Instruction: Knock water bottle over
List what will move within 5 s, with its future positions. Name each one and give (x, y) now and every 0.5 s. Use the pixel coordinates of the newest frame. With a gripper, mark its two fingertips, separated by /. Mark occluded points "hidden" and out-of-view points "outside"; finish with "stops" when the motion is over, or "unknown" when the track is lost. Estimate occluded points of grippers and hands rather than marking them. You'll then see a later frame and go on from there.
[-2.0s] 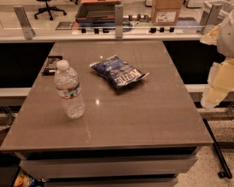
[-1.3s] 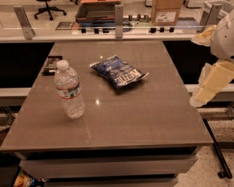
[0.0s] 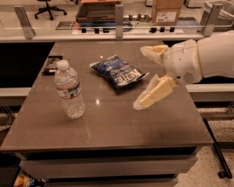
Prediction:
white robot gripper with yellow fingers: (136, 107)/(141, 49) (124, 109)/(131, 52) (120, 109)/(127, 53) (111, 110)/(119, 56) (102, 111)/(111, 59) (94, 112)/(103, 61) (87, 114)/(98, 64) (78, 115)/(92, 65) (73, 112)/(86, 67) (70, 104)/(79, 72) (68, 98)/(75, 77)

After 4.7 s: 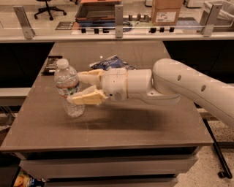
clear plastic water bottle: (69, 89) (68, 88) (66, 88) (68, 86) (73, 81) (78, 80) (84, 80) (83, 88) (84, 98) (85, 104) (83, 106)
white robot gripper with yellow fingers: (69, 99)/(76, 76) (68, 97)/(74, 77) (67, 96)/(73, 79) (68, 94)/(74, 77) (72, 88)/(76, 72) (76, 86)/(80, 71) (80, 84)/(84, 70) (78, 93)/(81, 79) (79, 102)/(82, 88) (79, 109)/(81, 94) (76, 112)/(79, 97)

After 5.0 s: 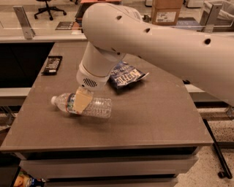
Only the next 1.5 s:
white robot gripper with yellow fingers: (76, 112)/(79, 97) (76, 112)/(79, 97) (76, 111)/(78, 96) (73, 120)/(81, 82)

